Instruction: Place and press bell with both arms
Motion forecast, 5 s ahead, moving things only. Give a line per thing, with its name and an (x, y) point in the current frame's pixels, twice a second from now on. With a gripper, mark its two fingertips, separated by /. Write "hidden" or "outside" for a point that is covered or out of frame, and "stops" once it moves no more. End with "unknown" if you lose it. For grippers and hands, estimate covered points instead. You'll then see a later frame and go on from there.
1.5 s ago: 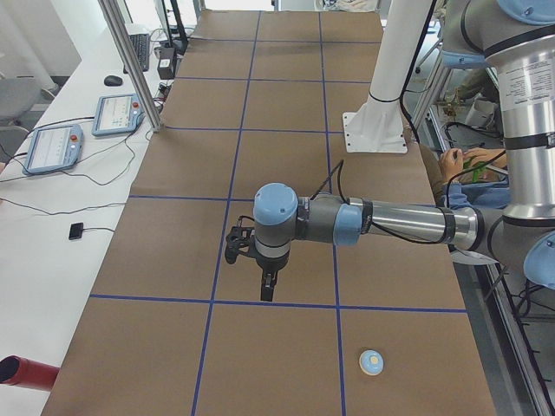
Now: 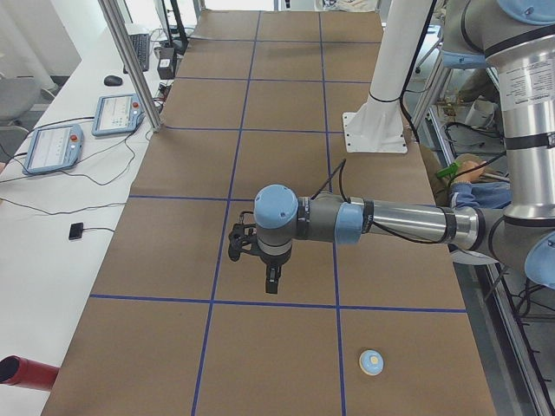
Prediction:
robot's left gripper: (273, 288)/(277, 257) (281, 296)/(284, 265) (302, 327)/(303, 295) (341, 363)/(337, 330) (360, 370)/(356, 337) (369, 376)/(365, 343) (372, 381)/(368, 347) stops
robot's right gripper: (286, 5)/outside (285, 6)/outside (283, 8)/(281, 0) (284, 10)/(282, 4) (284, 11)/(282, 5) (285, 13)/(283, 8) (285, 15)/(283, 9) (286, 16)/(283, 11) stops

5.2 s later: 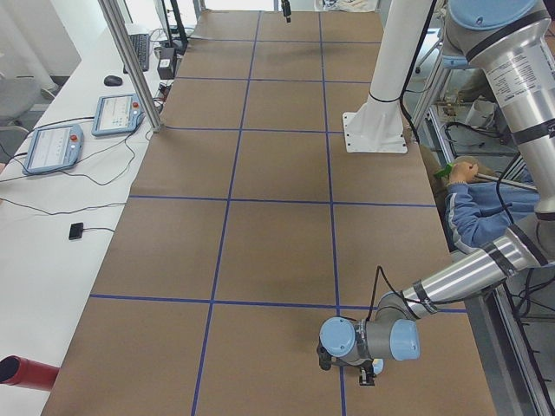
small blue bell: (371, 362) (353, 333) (333, 300) (291, 225) (277, 181) (273, 149) (271, 125) (273, 126) (275, 127) (277, 128) hidden
robot's left gripper: (373, 376)/(370, 349) (364, 363)/(362, 340) (332, 310)/(331, 289) (291, 236)/(290, 219) (272, 177)/(272, 164) (268, 138)/(267, 128) (273, 132)/(271, 123) (276, 132)/(274, 123) (277, 131)/(275, 123) (279, 132)/(277, 123) (271, 124)/(267, 112)
robot's right gripper: (287, 20)/(283, 14) (286, 20)/(283, 14) (284, 20)/(281, 14) (281, 20)/(278, 14) (276, 19)/(272, 13) (273, 20)/(268, 14) stops

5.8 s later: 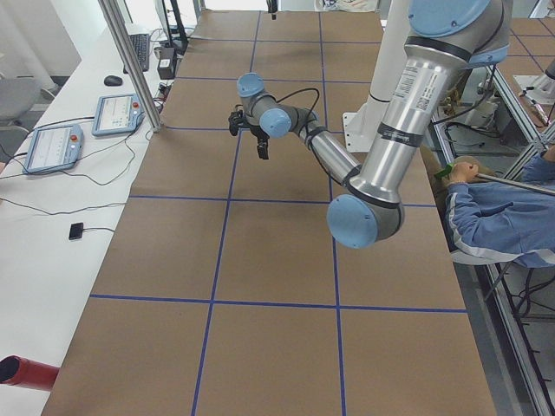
robot's left gripper: (265, 162)/(267, 143) (266, 207)/(272, 186) (270, 228)/(278, 206) stops
robot's right gripper: (271, 16)/(268, 10) (271, 14)/(268, 8) (268, 34)/(267, 29) (268, 67)/(271, 61) (276, 99)/(277, 96) (280, 112)/(280, 112) (278, 116)/(278, 116) (272, 120)/(272, 120) (271, 121)/(271, 121) (268, 102)/(268, 102) (266, 58)/(266, 58)

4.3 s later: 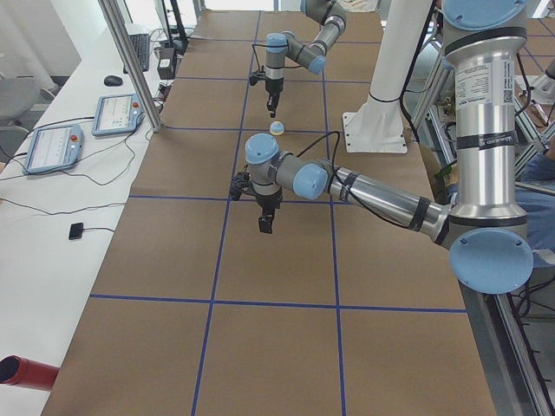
robot's left gripper: (269, 232)/(276, 210) (269, 232)/(277, 209) (270, 232)/(277, 210) (269, 235)/(277, 212) (260, 251)/(272, 227) (260, 255)/(271, 230) (264, 257)/(274, 231) (262, 256)/(273, 230) (261, 255)/(272, 230) stops
robot's right gripper: (269, 114)/(269, 114) (267, 80)/(267, 80) (269, 36)/(269, 36) (277, 13)/(277, 13) (278, 12)/(277, 7) (269, 13)/(267, 6) (265, 13)/(263, 6) (265, 13)/(263, 6) (262, 16)/(259, 10) stops

